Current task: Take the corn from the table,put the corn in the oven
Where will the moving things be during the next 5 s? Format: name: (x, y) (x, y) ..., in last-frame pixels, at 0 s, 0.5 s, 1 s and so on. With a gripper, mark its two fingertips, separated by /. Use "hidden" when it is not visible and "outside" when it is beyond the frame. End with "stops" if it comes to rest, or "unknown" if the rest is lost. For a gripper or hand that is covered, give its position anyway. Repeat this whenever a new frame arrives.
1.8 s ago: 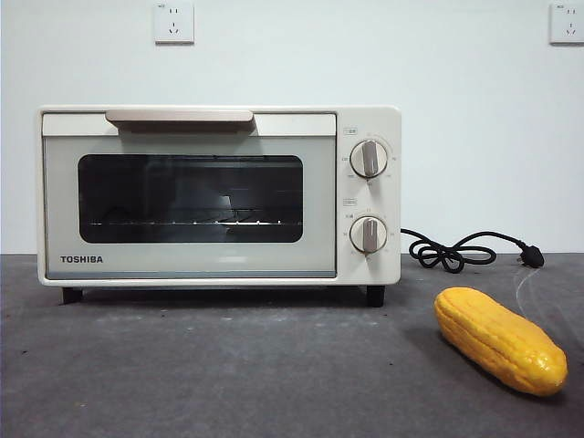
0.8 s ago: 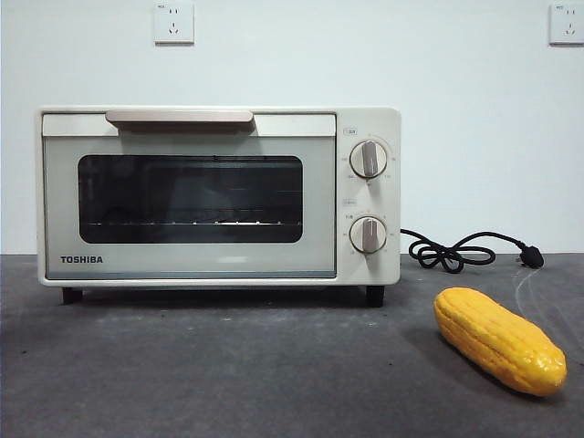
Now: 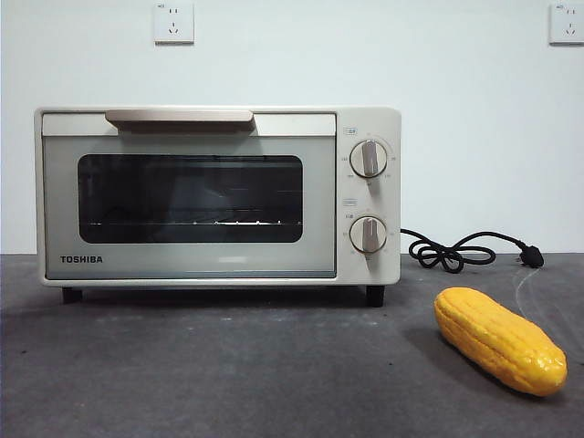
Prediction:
yellow corn cob: (500, 340) (500, 340) (500, 340) (500, 340) (504, 325) (511, 226) (522, 56) hidden hidden hidden hidden
oven door with glass window: (190, 194) (190, 194) (190, 194) (190, 194) (190, 194) (190, 194) (190, 194) (190, 194) (190, 194) (184, 194) (178, 227)
left gripper: outside outside outside outside outside outside (144, 16)/(149, 11) (160, 64)/(164, 61) (167, 109)/(173, 106) (154, 116)/(161, 113) (99, 209)/(109, 206)
right gripper: outside (458, 41)/(545, 106) (424, 236)/(520, 246) (442, 308)/(526, 297) (460, 348)/(531, 322) (469, 247)/(530, 224) (486, 68)/(533, 53) outside outside outside outside

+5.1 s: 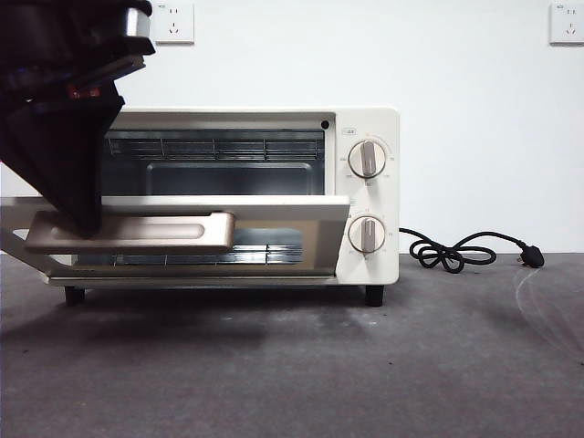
yellow corn cob: hidden hidden hidden hidden (129, 134) (176, 166) (212, 183) (227, 199) (224, 210) (213, 210) (214, 210)
oven door with glass window: (177, 235) (176, 286) (175, 297) stops
left gripper: (86, 234)/(96, 230) (98, 79)/(106, 75) outside outside outside outside outside outside outside outside outside
right gripper: outside outside outside outside (119, 161)/(145, 115) (168, 189)/(190, 146) (204, 205)/(223, 164) (211, 220)/(238, 166) (197, 222)/(232, 153) (126, 201)/(164, 120) (64, 152)/(110, 80)

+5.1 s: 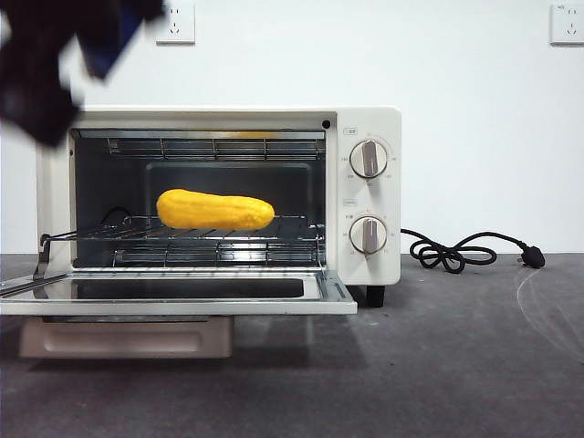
yellow corn cob: (214, 210) (212, 210) (212, 210) (212, 210) (212, 210) (212, 210) (212, 210) (214, 206) (221, 198) (238, 197) (239, 202)
oven door with glass window: (175, 297) (175, 297) (175, 297) (175, 297) (175, 297) (175, 297) (175, 297) (176, 283) (178, 238) (182, 198) (189, 194)
left gripper: outside outside (130, 47)/(138, 42) (94, 67)/(100, 62) outside outside outside outside outside (7, 137)/(9, 132) (9, 118)/(11, 114)

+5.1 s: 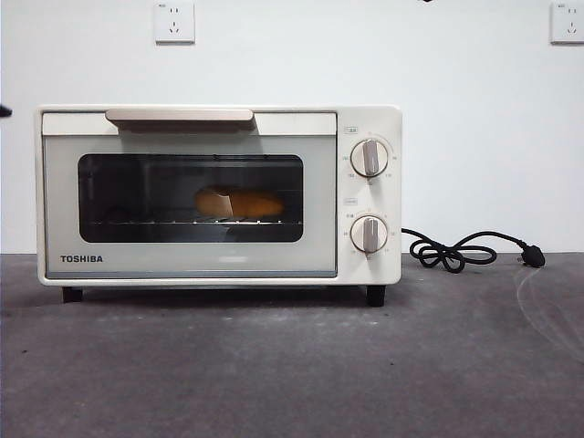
right gripper: outside (443, 25)/(452, 30) (448, 28)/(458, 34) (454, 32)/(464, 37) stops

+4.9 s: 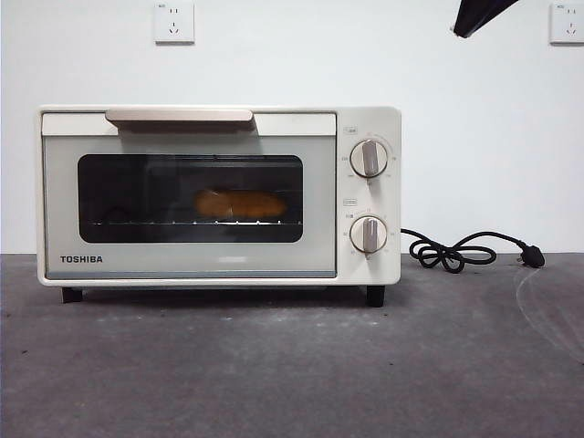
right gripper: (454, 32)/(464, 37) (454, 32)/(464, 37) (459, 33)/(470, 39) (484, 40)/(495, 45) outside outside outside outside outside outside outside

